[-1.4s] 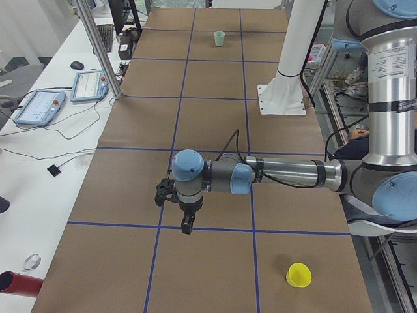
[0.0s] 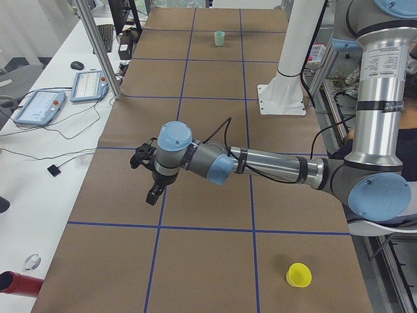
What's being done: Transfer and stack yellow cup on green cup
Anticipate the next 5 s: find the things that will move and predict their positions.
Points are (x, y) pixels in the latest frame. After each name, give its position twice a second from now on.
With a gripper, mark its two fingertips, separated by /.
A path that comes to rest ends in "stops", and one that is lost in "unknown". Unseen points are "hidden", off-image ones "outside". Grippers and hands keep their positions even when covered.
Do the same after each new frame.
robot's left gripper: (152, 201)/(165, 182) (146, 197)/(159, 177) (140, 199)/(146, 179) (154, 219)/(150, 199) (177, 251)/(162, 231) (198, 268)/(174, 255) (227, 278)/(198, 274) (259, 293)/(230, 299) (276, 265)/(253, 280) (286, 258)/(270, 276) (291, 258)/(278, 278)

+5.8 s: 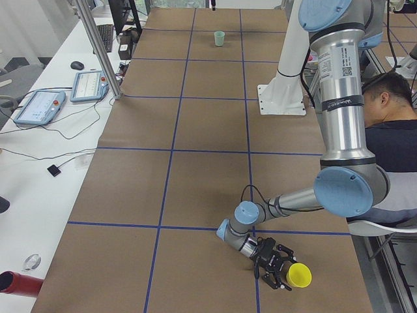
yellow cup: (298, 275) (300, 279) (301, 283) (300, 288) (293, 297) (287, 305) (276, 312) (253, 312) (226, 303) (194, 279) (161, 255)
robot's left gripper: (301, 267)/(291, 289) (308, 277)/(300, 300) (310, 280)/(303, 302) (311, 284)/(305, 301) (315, 293)/(307, 310) (313, 312)/outside outside outside outside outside/(183, 311) (148, 285)/(143, 268)

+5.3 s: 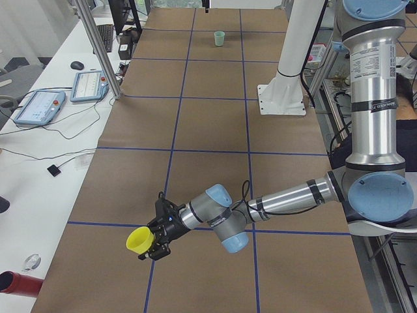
yellow cup: (141, 240) (143, 175) (155, 144) (167, 116) (180, 92) (196, 82) (204, 75) (205, 70) stops
robot's left gripper: (138, 253)/(139, 237) (137, 195)/(144, 181) (146, 147)/(157, 138) (157, 117)/(170, 111) (175, 105)/(188, 101) (192, 92)/(204, 90) (198, 83)/(210, 81) (198, 76)/(209, 74) (200, 72)/(211, 71) stops
robot's right gripper: (208, 14)/(205, 8) (204, 13)/(200, 8) (203, 14)/(199, 8) (201, 14)/(198, 9) (195, 12)/(192, 9) (191, 15)/(190, 14) (191, 27)/(192, 27) (199, 44)/(200, 43) (207, 56)/(208, 55) (209, 62)/(210, 59) (208, 63)/(210, 60)

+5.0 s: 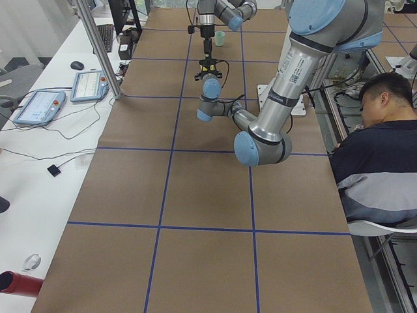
yellow cup: (208, 68) (208, 68) (209, 68) (209, 68) (207, 67) (203, 66) (193, 56) (184, 38) (182, 27) (184, 20) (186, 16)
robot's left gripper: (202, 73)/(213, 72) (203, 71)/(215, 70) (204, 70)/(216, 69) (205, 70)/(216, 69) (203, 71)/(217, 70) (200, 74)/(215, 73) (199, 75)/(214, 74) (196, 76)/(211, 74) (183, 81)/(198, 78) (157, 93)/(172, 89) (137, 120)/(151, 114)
robot's right gripper: (208, 63)/(210, 60) (208, 66)/(210, 63) (209, 68)/(211, 65) (210, 68)/(211, 68) (210, 68)/(210, 68) (207, 66)/(207, 66) (196, 57)/(196, 56) (184, 38)/(184, 38) (182, 22)/(182, 22) (184, 16)/(184, 15) (187, 15)/(187, 14)

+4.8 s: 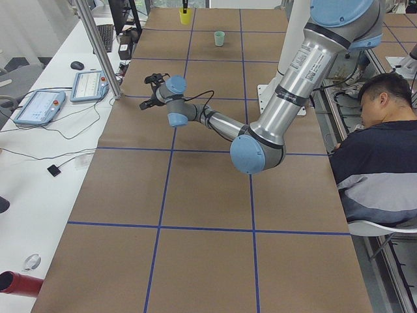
yellow cup: (185, 16) (187, 16) (188, 15) (191, 15) (195, 15) (199, 14) (210, 16) (216, 21) (219, 27) stops
robot's left gripper: (145, 107)/(160, 102) (130, 133)/(145, 127) (126, 156)/(143, 149) (146, 202)/(158, 184) (182, 237)/(188, 214) (195, 233)/(199, 209) (190, 228)/(196, 205) stops
robot's right gripper: (186, 15)/(186, 15) (188, 15)/(188, 14) (191, 14)/(190, 14) (191, 14)/(191, 13) (192, 13)/(192, 13) (198, 13)/(198, 13) (213, 15)/(213, 15) (221, 21)/(221, 21) (221, 25)/(221, 25) stops

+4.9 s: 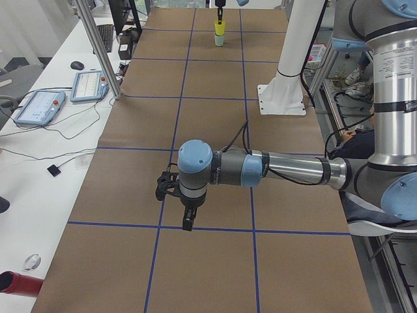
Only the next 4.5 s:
robot's right gripper: (221, 26)/(221, 26) (220, 27)/(220, 24) (219, 25)/(219, 21) (218, 18)/(217, 13) (212, 9)/(211, 3) stops

